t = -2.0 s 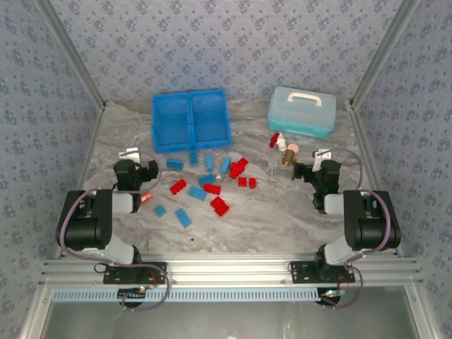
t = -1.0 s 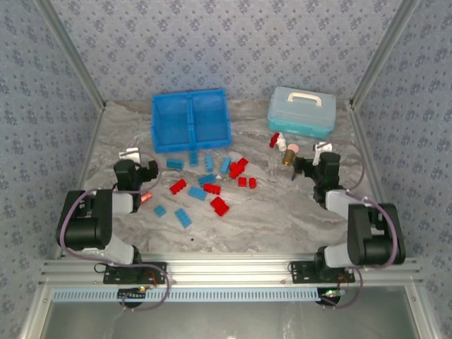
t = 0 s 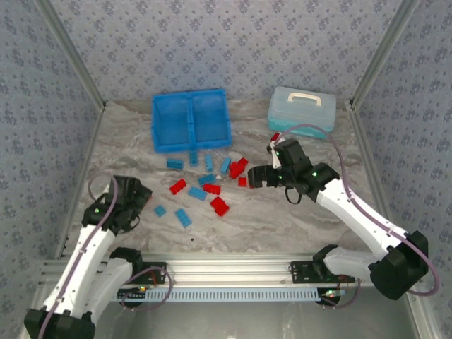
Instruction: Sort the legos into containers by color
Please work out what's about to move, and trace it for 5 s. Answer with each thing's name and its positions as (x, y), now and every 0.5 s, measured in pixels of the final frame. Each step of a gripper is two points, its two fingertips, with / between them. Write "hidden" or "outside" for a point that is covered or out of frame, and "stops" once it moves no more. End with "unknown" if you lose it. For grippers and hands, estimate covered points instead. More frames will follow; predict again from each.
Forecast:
long red lego brick: (143, 198) (144, 199) (145, 199) (149, 203) (152, 202) (153, 202) (153, 203) hidden hidden (175, 125) (179, 131)
robot's left gripper: (129, 217)/(143, 194) (140, 221)/(149, 196) (141, 216)/(140, 194) (142, 212)/(141, 203) (135, 195)/(138, 182) (138, 197)/(163, 188) (140, 209)/(162, 198) (144, 206)/(156, 199) (152, 126)/(164, 118) (161, 124)/(178, 117) (161, 121)/(184, 118)

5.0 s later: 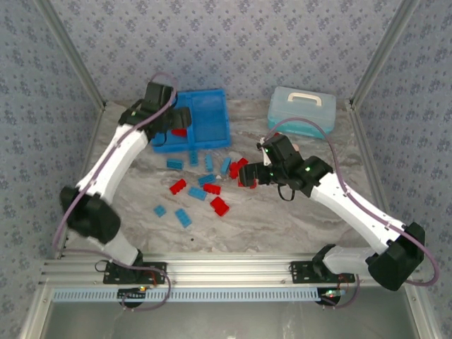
long red lego brick: (178, 186) (178, 186) (179, 186) (180, 186) (182, 186) hidden (173, 119) (171, 119) (177, 119) stops
robot's left gripper: (161, 120)/(184, 117) (169, 183)/(189, 189) (172, 183)/(184, 186) (173, 182)/(190, 186) (179, 183)/(187, 184) (166, 131)/(174, 131) (169, 112)/(177, 111) (166, 109)/(179, 107) (182, 139)/(197, 138) (212, 201)/(227, 206) (218, 206)/(232, 213)
robot's right gripper: (244, 175)/(269, 171) (241, 178)/(266, 173) (242, 178)/(268, 173) (243, 178)/(268, 173) (243, 178)/(269, 173) (243, 178)/(269, 173) (242, 174)/(268, 169) (243, 172)/(269, 167) (244, 171)/(270, 166) (260, 170)/(287, 170) (265, 170)/(292, 172)

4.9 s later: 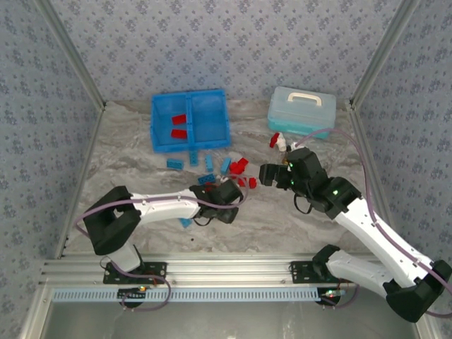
robot's left gripper: (217, 206)/(231, 213) (225, 211)/(235, 218) (227, 203)/(234, 207) (189, 128)/(197, 128) (167, 125)/(176, 124) (164, 122)/(178, 120) (190, 155)/(205, 154) (211, 194)/(226, 198) (215, 201)/(226, 205) (218, 191)/(225, 193) (176, 131)/(184, 129)

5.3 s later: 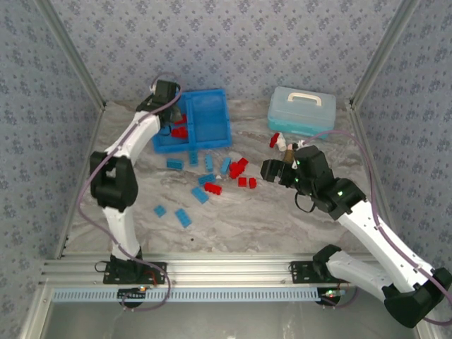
robot's left gripper: (165, 115)/(172, 113) (161, 110)/(174, 108) (169, 108)/(185, 104) (194, 180)/(209, 175) (212, 187)/(225, 176) (213, 188)/(224, 178) (211, 191)/(227, 180) (209, 195)/(223, 183) (216, 192)/(224, 185) (217, 181)/(221, 179) (169, 121)/(174, 119)
robot's right gripper: (266, 166)/(291, 172) (272, 167)/(296, 173) (271, 166)/(296, 173) (267, 167)/(292, 173) (271, 168)/(295, 174) (275, 171)/(300, 177) stops

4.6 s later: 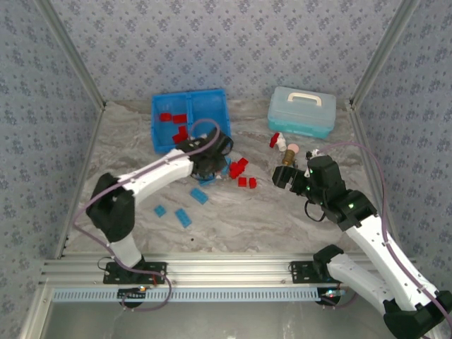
small red lego brick: (252, 183) (252, 183) (252, 183) (252, 183) (252, 183) hidden hidden hidden hidden hidden (176, 125)
robot's left gripper: (212, 167)/(216, 165) (166, 117)/(171, 116) (161, 121)/(172, 118) (197, 126)/(209, 123) (243, 176)/(255, 175) (248, 182)/(258, 182) (249, 183)/(255, 183) (205, 132)/(211, 131) (160, 121)/(165, 119) (162, 115)/(171, 112) (176, 119)/(187, 116)
robot's right gripper: (278, 173)/(302, 180) (278, 172)/(302, 180) (281, 171)/(305, 179) (280, 166)/(304, 175) (283, 168)/(307, 177) (288, 171)/(311, 180) (289, 172)/(313, 181) stops

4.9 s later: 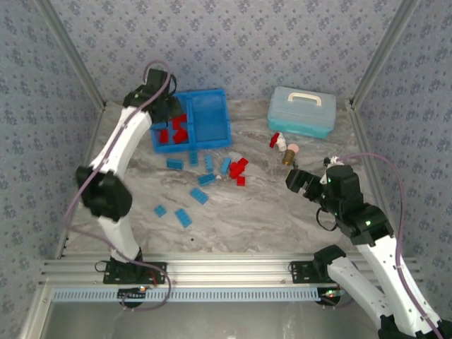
small red lego brick: (241, 182) hidden hidden hidden hidden hidden (172, 129) stops
robot's left gripper: (165, 115)/(176, 110) (223, 167)/(235, 168) (233, 179)/(245, 181) (237, 181)/(245, 182) (217, 143)/(225, 143) (164, 119)/(172, 117) (164, 115)/(174, 111) (164, 105)/(178, 99) (222, 154)/(236, 158) (228, 173)/(239, 179) (234, 175)/(238, 177)

